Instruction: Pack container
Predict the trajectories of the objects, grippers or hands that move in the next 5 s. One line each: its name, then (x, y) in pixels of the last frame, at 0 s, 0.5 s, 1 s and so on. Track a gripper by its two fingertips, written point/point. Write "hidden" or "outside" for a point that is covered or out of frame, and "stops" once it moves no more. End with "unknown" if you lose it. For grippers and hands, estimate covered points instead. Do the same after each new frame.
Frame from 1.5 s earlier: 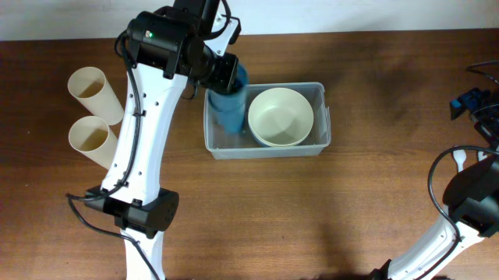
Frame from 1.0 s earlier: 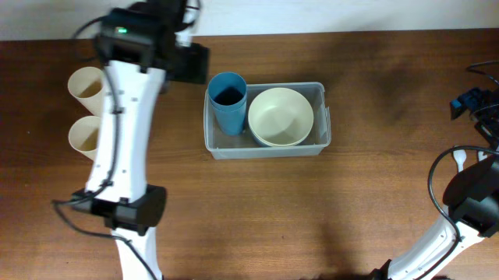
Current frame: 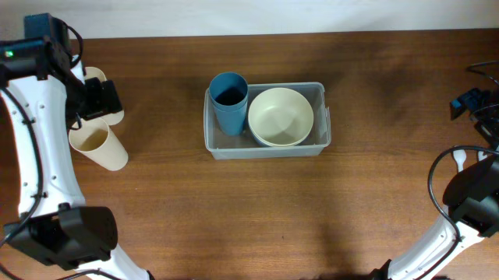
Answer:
cream cup: (97, 142) (103, 149) (109, 155) (126, 126) (161, 108) (193, 118) (208, 123) (216, 125) (224, 126) (231, 127) (236, 127)
robot's left gripper: (74, 126)/(118, 112) (98, 143)/(138, 130) (122, 143)/(123, 142) (129, 118)/(129, 118) (187, 112)/(187, 112) (211, 115)/(211, 115) (226, 113)/(226, 113) (226, 118)/(227, 118) (224, 110)/(234, 112) (128, 73)/(156, 71) (87, 70)/(114, 68)

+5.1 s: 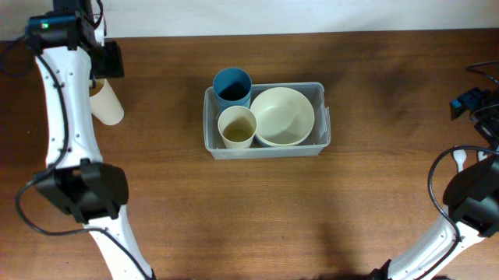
cream cup: (95, 95) (95, 95) (96, 100) (88, 79) (166, 39) (185, 64) (203, 89) (222, 114) (233, 119) stops
robot's left gripper: (91, 74)/(117, 71) (89, 86)/(112, 83) (111, 90)/(111, 90) (101, 67)/(101, 67) (177, 41)/(177, 41) (222, 95)/(222, 95) (226, 118)/(226, 118) (231, 107)/(231, 107) (223, 104)/(243, 111) (163, 84)/(208, 91) (49, 91)/(100, 79)

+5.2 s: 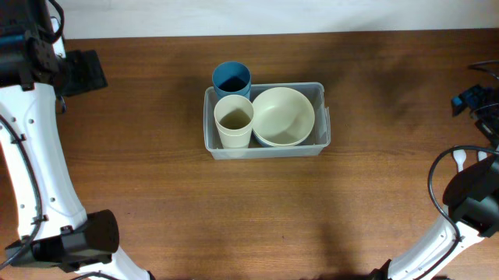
white plastic spoon: (462, 177) (462, 177) (462, 177) (462, 177) (460, 176) (454, 174) (453, 158) (383, 106) (327, 100) (312, 117) (310, 120)
robot's right gripper: (456, 116)/(484, 147) (455, 135)/(493, 149) (446, 156)/(485, 159) (435, 179)/(471, 184) (436, 178)/(466, 181) (448, 179)/(455, 179) (452, 162)/(453, 162) (381, 104)/(381, 104) (319, 105)/(321, 105) (316, 103)/(325, 103) (404, 89)/(448, 93)

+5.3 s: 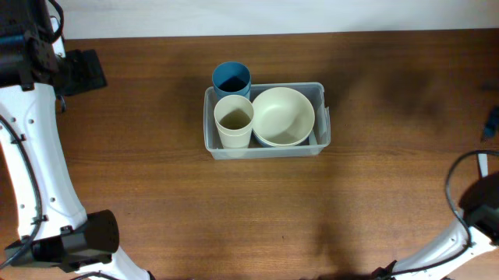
white plastic fork: (484, 179) (484, 179) (482, 172) (474, 153) (466, 134) (427, 105) (335, 95) (326, 101) (320, 111) (316, 119) (316, 119)
robot's right gripper: (483, 142)/outside (475, 173)/outside (471, 173)/outside (470, 177)/(494, 182) (476, 171)/(476, 171) (414, 98)/(414, 98) (328, 95)/(328, 95) (323, 102)/(324, 102) (312, 104)/(332, 107) (317, 72)/(352, 81) (335, 41)/(374, 50)

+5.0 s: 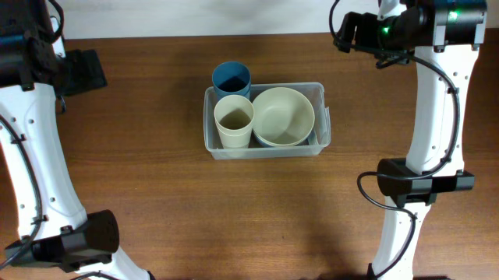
robot's left gripper: (44, 92)/(95, 79) (44, 92)/(95, 79) (44, 92)/(95, 79) (44, 92)/(95, 79) (44, 92)/(94, 79) (44, 92)/(94, 79) (44, 92)/(94, 79) (44, 92)/(94, 79) (47, 92)/(97, 79) (60, 45)/(113, 35) (96, 121)/(142, 114)
robot's right gripper: (335, 41)/(374, 50) (347, 36)/(390, 44) (455, 5)/outside (400, 102)/(458, 106) (369, 156)/(416, 156) (362, 166)/(406, 165) (356, 170)/(399, 169) stops

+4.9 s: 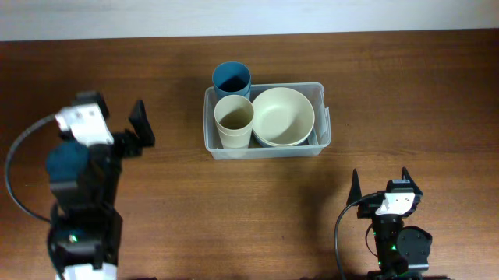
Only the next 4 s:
robot's left gripper: (92, 111)/(139, 105) (110, 154)/(154, 149) (114, 170)/(157, 166) (119, 180)/(160, 176) stops

